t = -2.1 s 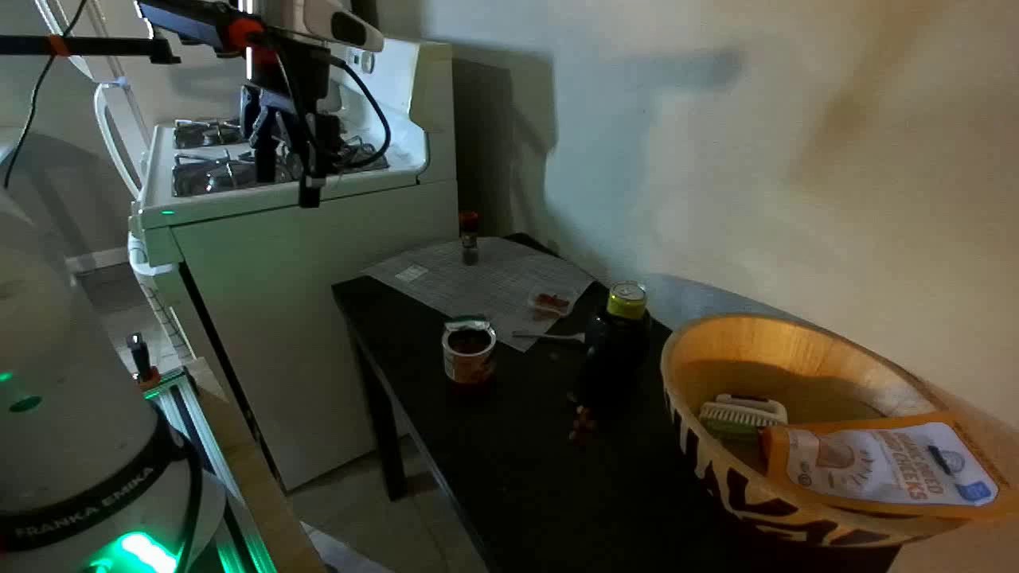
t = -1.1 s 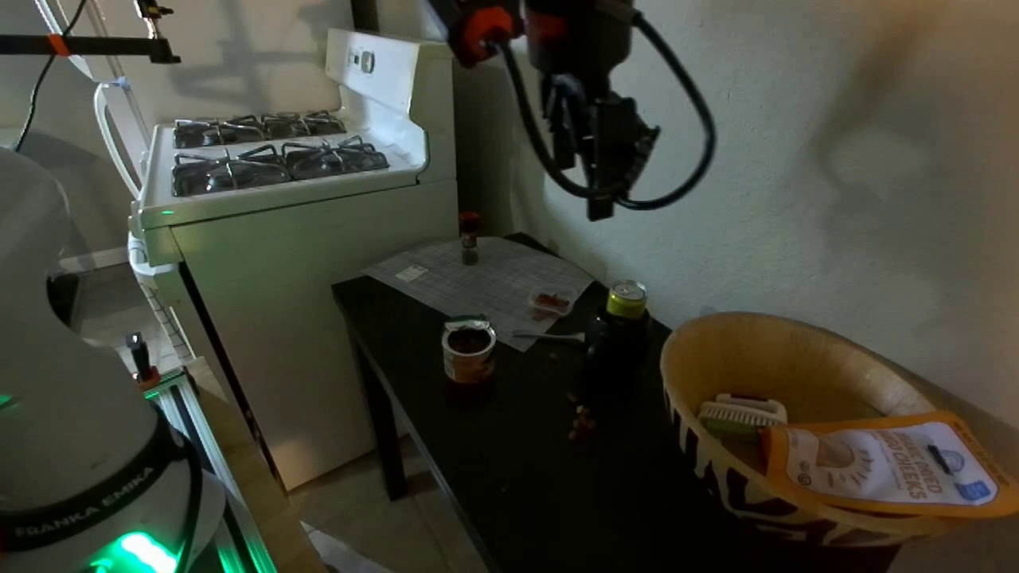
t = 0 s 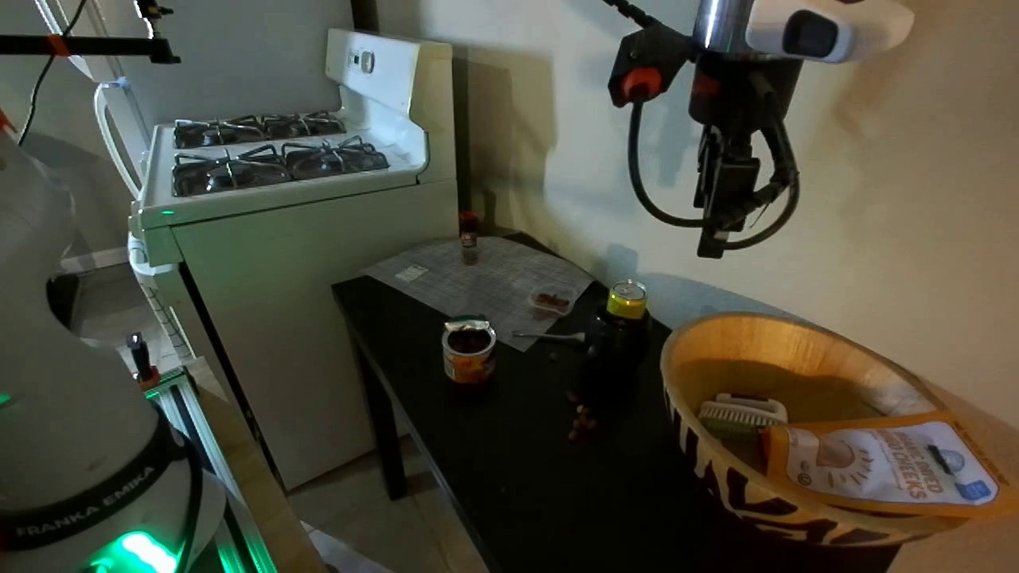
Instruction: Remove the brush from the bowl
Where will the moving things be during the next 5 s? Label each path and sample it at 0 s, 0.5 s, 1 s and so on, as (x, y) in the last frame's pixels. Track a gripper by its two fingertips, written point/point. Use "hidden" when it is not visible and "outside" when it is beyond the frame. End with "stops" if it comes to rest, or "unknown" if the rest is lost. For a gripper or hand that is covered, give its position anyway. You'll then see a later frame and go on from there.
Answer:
gripper: (711, 257)/(704, 211) (684, 330)/(705, 294) (706, 382)/(736, 348) (760, 401)/(805, 369) (767, 407)/(821, 388) (758, 396)/(814, 383) (735, 390)/(792, 381) (751, 403)/(800, 407) (790, 414)/(806, 418) (805, 422)/(809, 423) (776, 388)/(822, 413)

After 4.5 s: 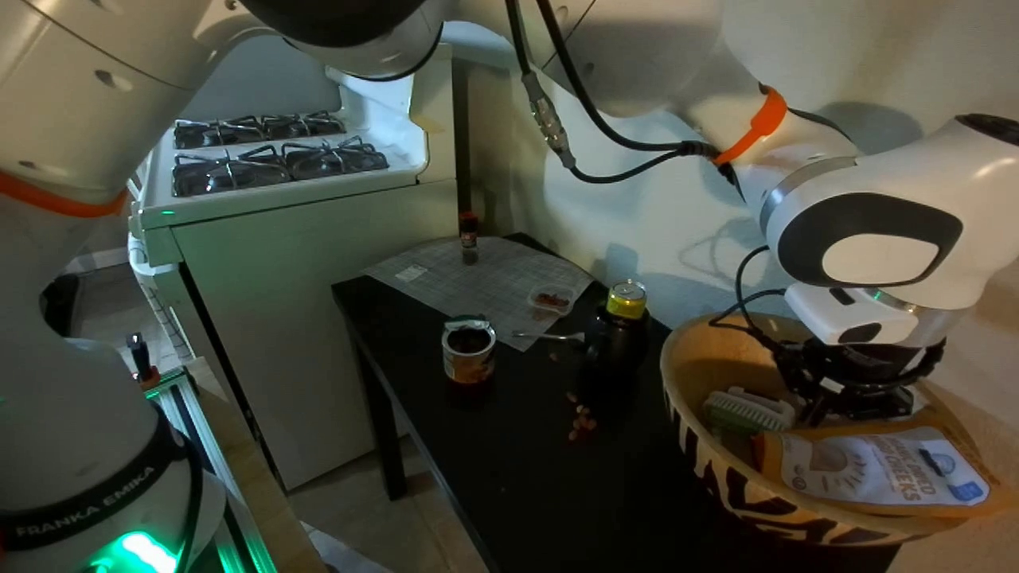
gripper: (803, 420)/(809, 423) (774, 385)/(822, 412) (752, 383)/(821, 420) (753, 396)/(815, 426) (735, 401)/(797, 432) (735, 411)/(776, 430) (762, 418)/(778, 426) (805, 375)/(806, 376) (786, 373)/(825, 379) (745, 401)/(798, 394) (737, 404)/(775, 386)

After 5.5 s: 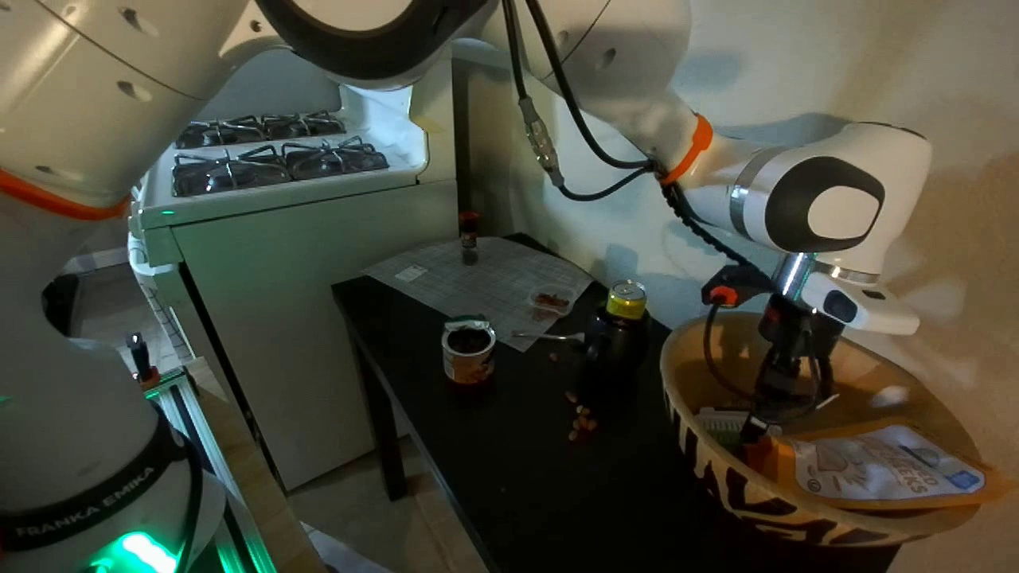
gripper: (751, 440)/(760, 408) (770, 461)/(768, 434) (780, 449)/(779, 442) (788, 416)/(788, 414) (791, 387)/(790, 382) (790, 431)/(772, 395) (756, 420)/(730, 374) (770, 445)/(741, 400) (781, 454)/(746, 407) (773, 454)/(736, 409) (761, 453)/(735, 423)

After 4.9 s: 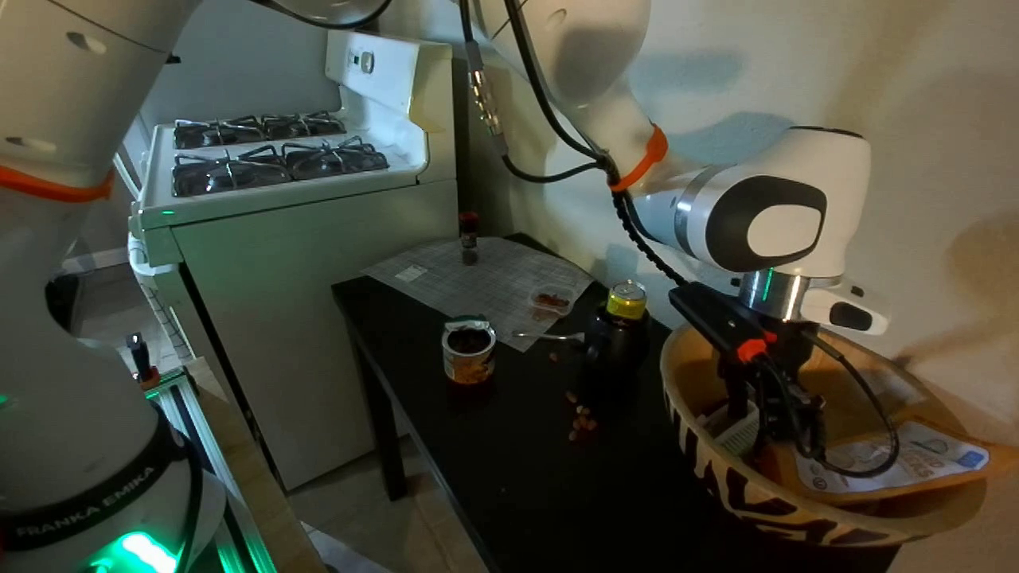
white scrub brush with green bristles: (737, 433) (739, 434) (740, 436) (739, 413) (739, 359) (759, 359) (702, 406) (641, 433) hidden hidden hidden
orange and white snack pouch: (885, 458) (879, 457) (872, 455) (874, 455) (874, 455) (874, 455) (868, 452) stops
gripper: (764, 454)/(736, 421) (763, 465)/(722, 419) (749, 463)/(723, 432) (735, 423)/(726, 406) (725, 371)/(723, 356) (742, 369)/(745, 349) (682, 431)/(692, 406) (616, 422)/(630, 397) (581, 496)/(604, 478) (606, 549)/(631, 540) (600, 558)/(659, 536)

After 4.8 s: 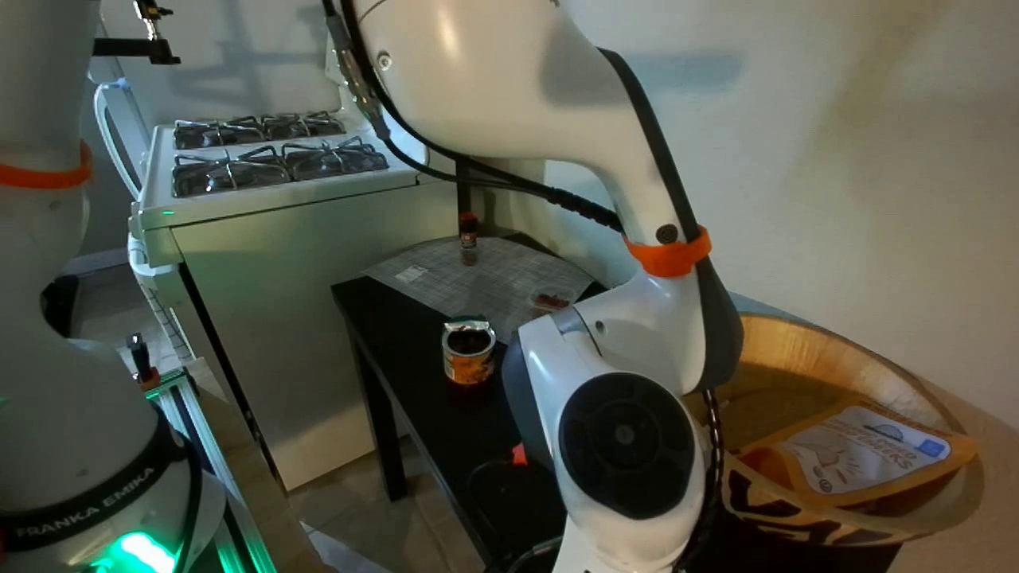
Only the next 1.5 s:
gripper: (606, 557)/(651, 543) outside/(641, 528) outside/(602, 517) (522, 546)/(537, 458)

